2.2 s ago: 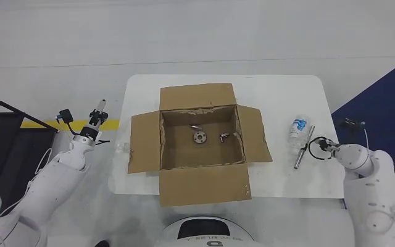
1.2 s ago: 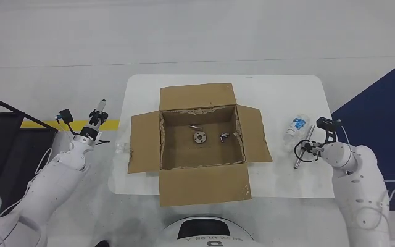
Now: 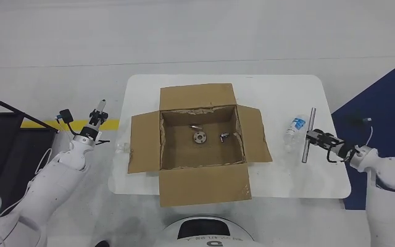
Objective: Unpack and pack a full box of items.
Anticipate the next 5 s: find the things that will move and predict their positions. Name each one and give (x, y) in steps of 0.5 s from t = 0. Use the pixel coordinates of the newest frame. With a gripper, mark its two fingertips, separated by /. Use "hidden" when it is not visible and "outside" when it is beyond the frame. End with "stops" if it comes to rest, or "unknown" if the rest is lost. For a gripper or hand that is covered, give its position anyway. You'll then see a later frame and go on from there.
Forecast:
metal rod: (309, 135) (269, 129) (222, 130) (216, 137) (217, 142) stops
clear plastic water bottle: (294, 132) (294, 132) (294, 132) (294, 132) (294, 132) (294, 132) (294, 132) (293, 131) (291, 124) (288, 115) (277, 112)
robot's right gripper: (308, 131)/(308, 132) (255, 129)/(256, 128) (219, 128)/(220, 128) (213, 138)/(217, 137) (226, 130)/(246, 117) (296, 116)/(322, 126) (286, 123)/(318, 134) (282, 127)/(304, 133) (281, 119)/(297, 123) (280, 107)/(290, 111) (280, 105)/(286, 108)

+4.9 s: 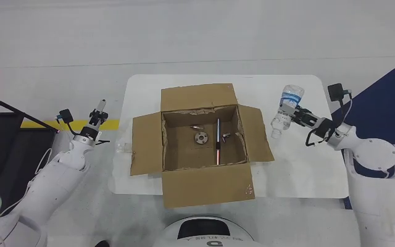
cardboard box: (202, 144) (202, 144) (202, 144) (202, 144) (202, 143) (202, 143) (200, 143) (193, 144) stops
clear plastic water bottle: (286, 110) (242, 121) (203, 133) (187, 154) stops
robot's left gripper: (102, 111)/(103, 100) (102, 111)/(103, 100) (102, 111)/(103, 100) (102, 111)/(103, 100) (102, 111)/(103, 100) (102, 111)/(103, 100) (102, 111)/(103, 100) (102, 111)/(103, 100) (102, 111)/(103, 100) (102, 111)/(103, 100) (126, 122)/(131, 116)
robot's right gripper: (280, 105)/(286, 108) (229, 126)/(235, 118) (198, 132)/(207, 127) (194, 126)/(209, 118) (260, 115)/(257, 123) (266, 114)/(264, 130) (280, 105)/(259, 121) (249, 123)/(236, 129) (242, 124)/(233, 130) (242, 124)/(233, 130) (220, 120)/(222, 130)

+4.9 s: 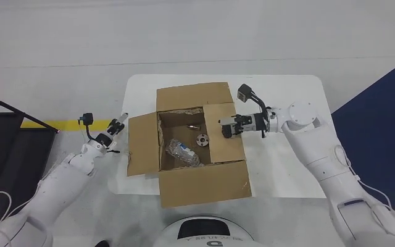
cardboard box: (192, 144) (192, 144) (192, 144) (192, 144) (194, 143) (202, 144) stops
robot's left gripper: (120, 121)/(126, 113) (123, 121)/(127, 117) (97, 123)/(108, 112) (115, 129)/(134, 130) (131, 121)/(141, 134) (147, 119)/(165, 126) (150, 116)/(171, 119) (155, 109)/(171, 110) (155, 111)/(176, 113) (139, 113)/(156, 113) (129, 118)/(145, 120)
robot's right gripper: (220, 122)/(222, 130) (224, 118)/(225, 128) (219, 120)/(222, 129) (219, 117)/(221, 125) (219, 117)/(221, 125) (219, 117)/(221, 125) (219, 117)/(221, 125) (219, 117)/(221, 125) (219, 117)/(221, 125) (259, 91)/(245, 99) (246, 82)/(244, 95)

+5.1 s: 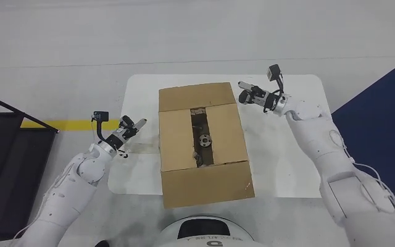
cardboard box: (204, 145) (204, 152) (203, 155) (201, 154) (201, 154) (201, 154) (201, 154) (201, 149) (200, 140) (201, 140) (203, 138)
robot's left gripper: (129, 118)/(146, 120) (129, 118)/(146, 120) (129, 118)/(146, 120) (131, 123)/(142, 125) (129, 126)/(143, 129) (131, 143)/(145, 164) (151, 162)/(160, 196) (148, 152)/(159, 184) (145, 138)/(160, 158) (150, 128)/(167, 142) (157, 125)/(172, 136)
robot's right gripper: (240, 83)/(240, 95) (243, 78)/(230, 90) (233, 108)/(230, 120) (229, 109)/(229, 122) (236, 100)/(230, 111) (237, 103)/(230, 114) (243, 109)/(234, 118) (249, 115)/(239, 123) (267, 124)/(249, 125) (272, 125)/(252, 126) (275, 127)/(256, 127)

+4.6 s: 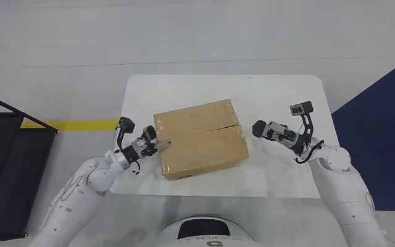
cardboard box: (201, 140) (204, 137) (213, 136) (218, 136) stops
clear tape strip: (137, 149) (141, 147) (151, 143) (156, 141) (156, 141) (156, 141) (156, 141) (158, 141) (164, 134) (170, 124) (173, 115)
robot's left gripper: (153, 128)/(169, 142) (159, 123)/(174, 135) (170, 113)/(188, 126) (169, 107)/(188, 117) (135, 116)/(153, 128) (129, 120)/(147, 132) (126, 119)/(147, 130) (146, 130)/(170, 148) (157, 122)/(182, 141) (154, 112)/(179, 131) (148, 99)/(179, 118)
robot's right gripper: (272, 124)/(253, 126) (275, 128)/(256, 128) (279, 135)/(259, 132) (295, 140)/(270, 134) (265, 123)/(250, 127) (253, 118)/(248, 131) stops

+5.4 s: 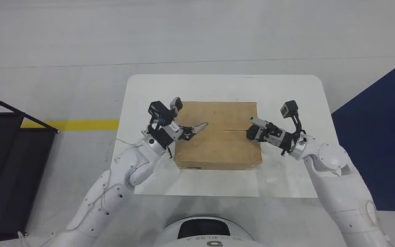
clear tape strip: (188, 124) (192, 131) stops
robot's left gripper: (178, 98)/(207, 124) (201, 104)/(219, 132) (124, 97)/(151, 115) (142, 100)/(169, 115) (157, 102)/(183, 121) (160, 101)/(186, 120) (147, 103)/(173, 124) (157, 106)/(179, 132) (160, 106)/(182, 133) (161, 103)/(182, 130) (165, 102)/(188, 128)

